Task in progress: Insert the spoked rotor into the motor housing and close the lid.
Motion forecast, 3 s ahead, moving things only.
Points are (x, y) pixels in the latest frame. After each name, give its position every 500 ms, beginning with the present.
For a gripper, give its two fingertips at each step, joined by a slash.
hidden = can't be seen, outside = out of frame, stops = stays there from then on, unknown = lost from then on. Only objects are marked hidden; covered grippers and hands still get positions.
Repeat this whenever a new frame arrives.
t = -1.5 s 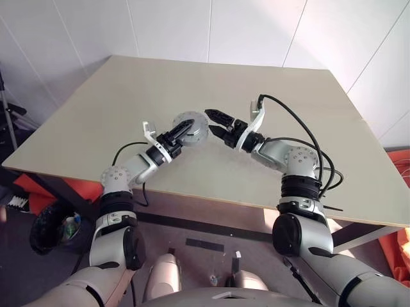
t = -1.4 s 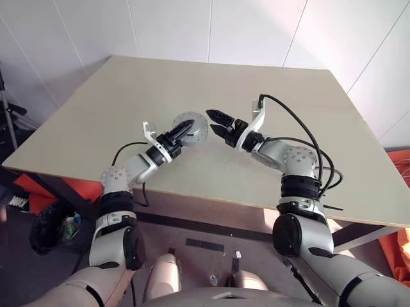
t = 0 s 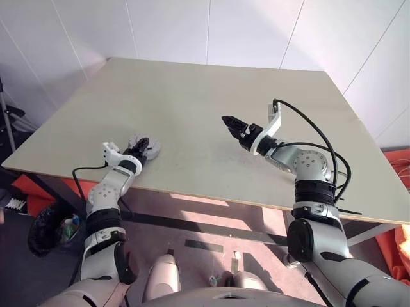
round silver motor housing: (144, 147) (137, 147) (132, 147) (128, 148) stops
left gripper: (147, 138)/(145, 149) (138, 133)/(137, 148) (125, 133)/(126, 148) (113, 137)/(116, 150) (111, 136)/(108, 148) (158, 120)/(140, 121) (178, 125)/(157, 119)
right gripper: (222, 116)/(227, 128) (220, 119)/(227, 130) (218, 121)/(225, 132) (217, 122)/(224, 133) (216, 122)/(223, 133) (218, 145)/(229, 140) (227, 139)/(242, 130)

